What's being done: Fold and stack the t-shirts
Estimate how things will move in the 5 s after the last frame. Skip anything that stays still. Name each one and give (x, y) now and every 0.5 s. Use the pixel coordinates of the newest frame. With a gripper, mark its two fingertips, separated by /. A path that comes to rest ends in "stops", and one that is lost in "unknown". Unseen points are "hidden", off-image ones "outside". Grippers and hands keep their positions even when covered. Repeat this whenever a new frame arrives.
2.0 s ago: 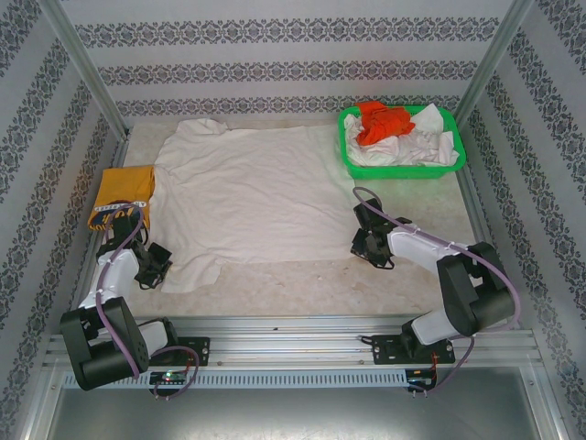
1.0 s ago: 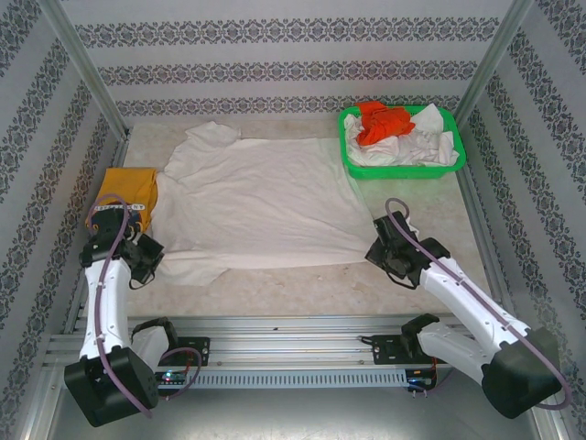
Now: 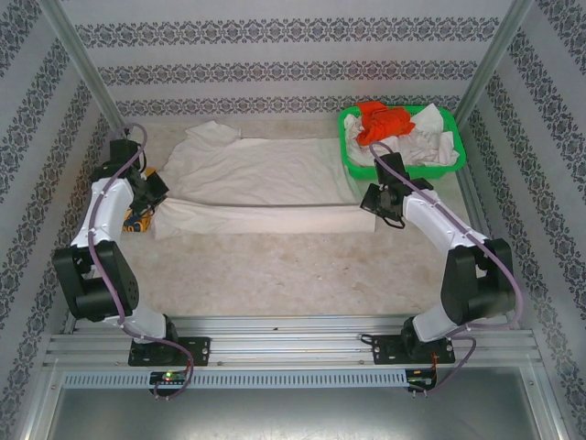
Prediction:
white t-shirt: (259, 184) (258, 181) (257, 180) (256, 180) (255, 180) (255, 180) (256, 181) (264, 209) (275, 214) stops
robot's left gripper: (165, 196)/(165, 196) (164, 188)/(164, 188) (163, 187)/(163, 187) (164, 183)/(164, 183) (161, 180)/(165, 177) (167, 186)/(190, 166) (184, 214)/(205, 194) (180, 243)/(202, 222) (177, 242)/(202, 223) (196, 221)/(220, 203) (173, 204)/(194, 184)
robot's right gripper: (374, 201)/(374, 201) (370, 192)/(370, 192) (364, 184)/(364, 184) (359, 181)/(359, 181) (352, 175)/(359, 178) (333, 172)/(352, 178) (310, 202)/(328, 206) (330, 233)/(349, 238) (339, 236)/(358, 243) (318, 213)/(336, 219) (321, 217)/(339, 223)

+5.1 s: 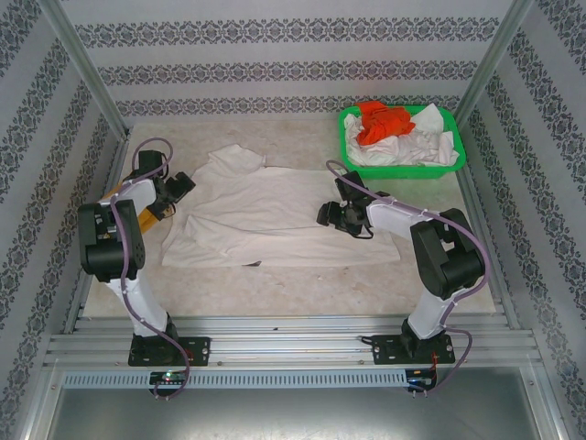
white t-shirt: (275, 214) (275, 214) (272, 217) (267, 220) (262, 224) (257, 226) stops
robot's left gripper: (172, 206)/(192, 185) (159, 186)/(176, 164) (173, 177)/(192, 155) (204, 214)/(223, 194) (182, 227)/(201, 205) (173, 176)/(194, 160) (186, 163)/(201, 160) (190, 176)/(199, 176) (190, 175)/(200, 175) (193, 170)/(199, 170) (196, 170)/(196, 170)
robot's right gripper: (322, 216)/(340, 222) (324, 213)/(342, 219) (324, 208)/(342, 215) (315, 212)/(333, 217) (304, 222)/(322, 226) (304, 205)/(323, 209) stops

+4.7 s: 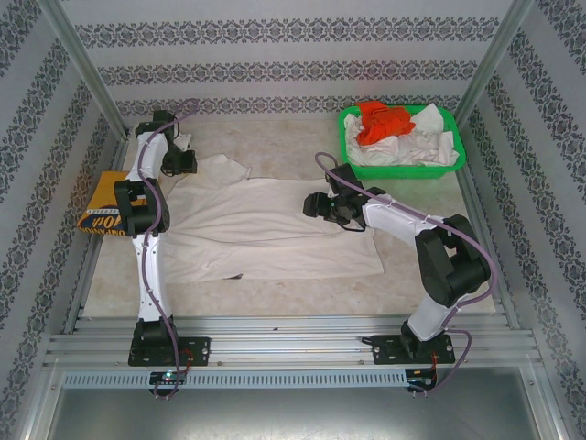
white t-shirt: (257, 226) (257, 226) (256, 226) (252, 225) (247, 225) (247, 225) (244, 223) (244, 223) (244, 223) (243, 221) (242, 217)
robot's left gripper: (195, 170)/(197, 170) (197, 171)/(197, 171) (188, 171)/(188, 171) (181, 172)/(181, 172) (175, 170)/(175, 170) (175, 169)/(175, 169) (168, 169)/(168, 169) (168, 169)/(168, 169) (169, 168)/(169, 168) (167, 163)/(167, 163) (159, 157)/(159, 157)
robot's right gripper: (307, 205)/(325, 209) (317, 196)/(336, 201) (314, 184)/(329, 188) (299, 213)/(315, 215) (287, 218)/(303, 221) (311, 168)/(326, 171) (309, 171)/(321, 173) (312, 165)/(321, 166) (317, 166)/(317, 166) (319, 155)/(319, 155) (337, 143)/(337, 143)

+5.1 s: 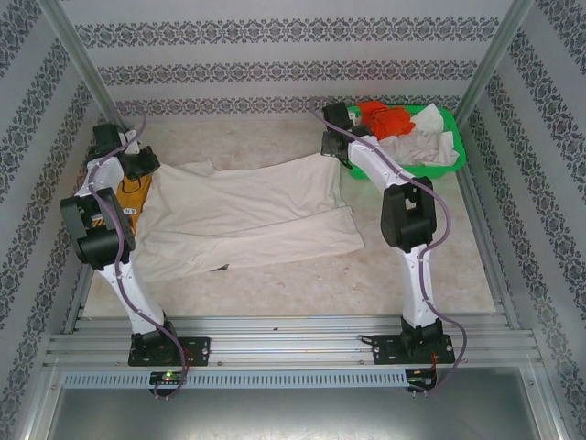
white t-shirt: (242, 216) (243, 214) (243, 217) (242, 230) (242, 237) (242, 239) (242, 240) (242, 240) (242, 240) (242, 240) (260, 239)
robot's left gripper: (160, 159)/(160, 159) (157, 154)/(157, 154) (153, 165)/(153, 165) (151, 188)/(151, 188) (147, 210)/(147, 210) (152, 228)/(152, 228) (153, 230)/(153, 230) (153, 249)/(153, 249) (146, 270)/(160, 253) (168, 257)/(190, 233) (196, 250)/(217, 228)
robot's right gripper: (337, 142)/(337, 142) (341, 136)/(341, 136) (350, 151)/(350, 151) (358, 170)/(358, 170) (357, 198)/(357, 198) (358, 206)/(358, 206) (358, 220)/(358, 220) (357, 224)/(357, 224) (349, 223)/(362, 226) (306, 212)/(325, 213) (326, 227)/(343, 231)

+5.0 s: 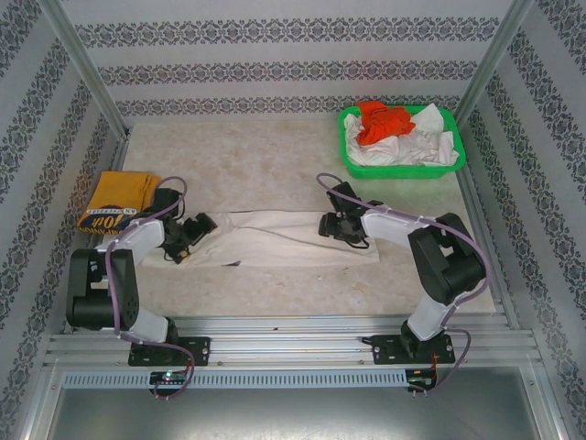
white t-shirt: (260, 239) (285, 239) (288, 238) (288, 238) (287, 237) (279, 231) (271, 225) stops
robot's left gripper: (196, 250)/(217, 229) (222, 238)/(244, 219) (181, 228)/(202, 206) (200, 228)/(222, 211) (210, 216)/(222, 209) (208, 210)/(220, 201) (216, 152)/(228, 143) (208, 145)/(228, 129) (198, 170)/(221, 153) (213, 199)/(232, 180) (219, 196)/(238, 177)
robot's right gripper: (325, 226)/(343, 230) (347, 230)/(366, 236) (282, 218)/(290, 217) (277, 242)/(277, 242) (267, 230)/(275, 229) (313, 231)/(322, 232) (282, 236)/(290, 237) (276, 211)/(292, 211) (255, 174)/(271, 174) (254, 175)/(254, 175) (266, 169)/(266, 169)

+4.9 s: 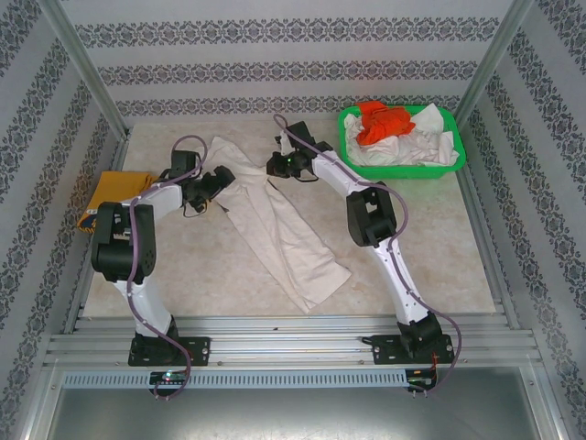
white t-shirt: (270, 221) (270, 222) (270, 222) (272, 220) (272, 208) (254, 210) (240, 212) (237, 212) (237, 213) (246, 211) (260, 208)
robot's left gripper: (216, 197)/(235, 178) (219, 197)/(237, 178) (239, 179)/(247, 172) (248, 186)/(251, 183) (253, 165)/(260, 159) (253, 166)/(262, 158) (254, 166)/(266, 156) (235, 159)/(257, 146) (215, 238)/(238, 222) (218, 265)/(235, 252) (230, 271)/(242, 261)
robot's right gripper: (266, 168)/(267, 168) (252, 184)/(252, 184) (254, 183)/(260, 184) (263, 183)/(270, 184) (276, 197)/(284, 198) (256, 226)/(263, 226) (236, 234)/(244, 233) (266, 193)/(281, 194) (255, 166)/(264, 168) (257, 170)/(257, 170) (284, 173)/(284, 173)

